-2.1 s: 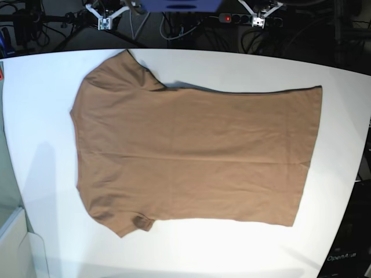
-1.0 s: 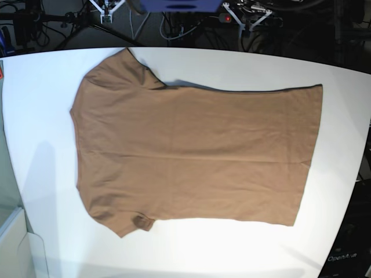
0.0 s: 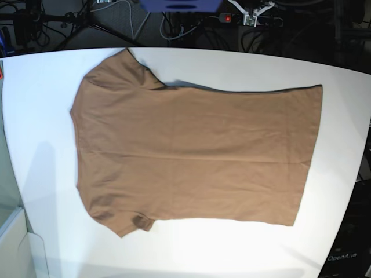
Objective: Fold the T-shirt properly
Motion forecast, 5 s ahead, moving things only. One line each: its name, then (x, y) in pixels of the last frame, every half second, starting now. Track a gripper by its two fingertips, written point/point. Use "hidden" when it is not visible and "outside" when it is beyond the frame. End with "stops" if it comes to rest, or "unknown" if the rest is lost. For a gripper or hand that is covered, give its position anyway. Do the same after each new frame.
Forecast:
robot's left gripper: (243, 21)/(242, 21) (250, 12)/(250, 12) (259, 9)/(259, 9) (258, 9)/(258, 9) (264, 9)/(264, 9) (287, 20)/(279, 19) (291, 38)/(281, 38) (301, 55)/(291, 55) (303, 63)/(293, 63) (312, 61)/(302, 61) (313, 60)/(303, 60)
robot's right gripper: (110, 2)/(110, 2) outside outside outside outside outside (93, 12)/(88, 13) (96, 40)/(89, 41) (114, 50)/(107, 51) (122, 56)/(107, 60) (115, 70)/(101, 73)

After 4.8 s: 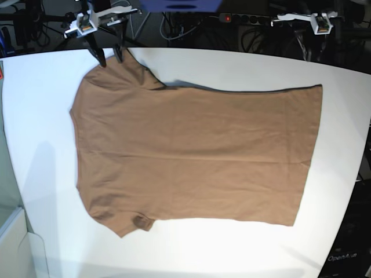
robot's left gripper: (313, 60)/(303, 60) (313, 59)/(303, 60) (313, 59)/(303, 60) (313, 59)/(303, 60) (313, 59)/(303, 60) (313, 59)/(303, 60) (313, 59)/(303, 59) (309, 56)/(300, 56) (321, 82)/(312, 81) (352, 78)/(340, 80) (344, 92)/(325, 94)
robot's right gripper: (117, 65)/(102, 68) (101, 81)/(91, 83) (99, 83)/(92, 83) (101, 82)/(95, 81) (96, 80)/(86, 76) (95, 76)/(85, 72) (111, 82)/(101, 79) (106, 80)/(106, 80) stops

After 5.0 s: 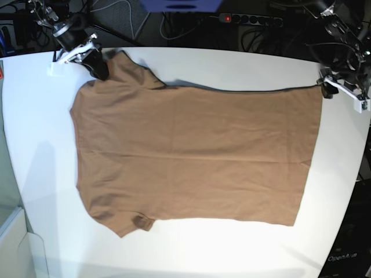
brown T-shirt: (187, 149) (187, 149) (187, 149) (187, 149) (189, 148) (189, 151) (190, 161) (190, 169) (191, 175) stops
robot's left gripper: (344, 92)/(325, 94) (324, 101)/(306, 103) (318, 96)/(309, 97) (315, 95)/(313, 95) (319, 90)/(318, 90) (321, 104)/(320, 104) (328, 123)/(327, 123) (329, 143)/(328, 143) (324, 168)/(323, 168) (314, 169)/(313, 170) (326, 170)/(325, 171)
robot's right gripper: (105, 81)/(105, 81) (108, 78)/(108, 78) (108, 78)/(108, 78) (109, 77)/(109, 77) (107, 85)/(107, 85) (98, 101)/(97, 101) (94, 122)/(93, 122) (95, 146)/(94, 146) (94, 170)/(93, 170) (94, 178)/(94, 178) (116, 182)/(115, 182)

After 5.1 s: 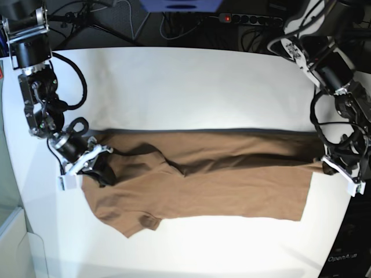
brown T-shirt: (193, 175) (194, 175) (194, 175) (193, 175) (193, 175) (197, 167) (201, 160) (200, 161) (200, 161) (189, 159) (189, 145)
robot's left gripper: (328, 171)/(326, 171) (327, 174)/(326, 174) (337, 173)/(319, 174) (301, 162)/(300, 162) (293, 152)/(292, 152) (307, 135)/(306, 135) (304, 115)/(303, 115) (300, 120)/(299, 120) (297, 124)/(296, 124) (299, 121)/(299, 121) (300, 106)/(299, 105)
robot's right gripper: (114, 185)/(113, 185) (111, 182)/(109, 182) (117, 180)/(103, 181) (106, 165)/(105, 165) (102, 154)/(102, 154) (100, 136)/(100, 136) (98, 111)/(98, 111) (98, 143)/(98, 143) (108, 145)/(107, 145) (91, 132)/(90, 132) (93, 111)/(92, 111)

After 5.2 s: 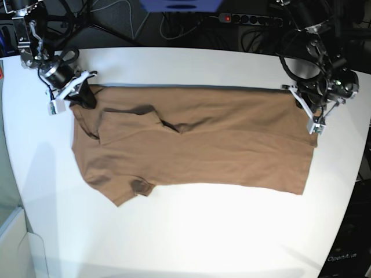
brown T-shirt: (190, 139) (183, 130) (180, 129) (179, 125) (181, 124) (183, 122) stops
robot's left gripper: (299, 100)/(298, 100) (295, 98)/(294, 98) (289, 92)/(288, 92) (288, 87)/(287, 87) (295, 81)/(294, 81) (297, 85)/(296, 84) (304, 101)/(303, 101) (353, 113)/(350, 113) (355, 118)/(352, 118) (355, 113)/(352, 113) (355, 113)/(351, 113)
robot's right gripper: (92, 106)/(92, 106) (80, 96)/(79, 96) (78, 95)/(78, 95) (75, 91)/(75, 91) (81, 95)/(80, 95) (68, 102)/(67, 102) (68, 102)/(68, 102) (70, 154)/(69, 155) (98, 177)/(86, 182) (108, 180)/(96, 184) (101, 184)/(90, 189)

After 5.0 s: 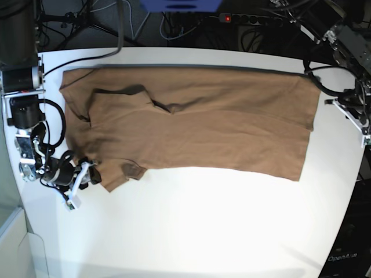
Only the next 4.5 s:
robot's left gripper: (355, 113)/(351, 113) (354, 113)/(351, 113) (355, 114)/(351, 114) (346, 146)/(343, 146) (332, 164)/(312, 166) (308, 177)/(290, 179) (315, 172)/(298, 176) (311, 173)/(294, 177) (300, 175)/(283, 178) (311, 175)/(293, 179)
robot's right gripper: (101, 184)/(90, 189) (104, 176)/(93, 180) (100, 176)/(99, 176) stops

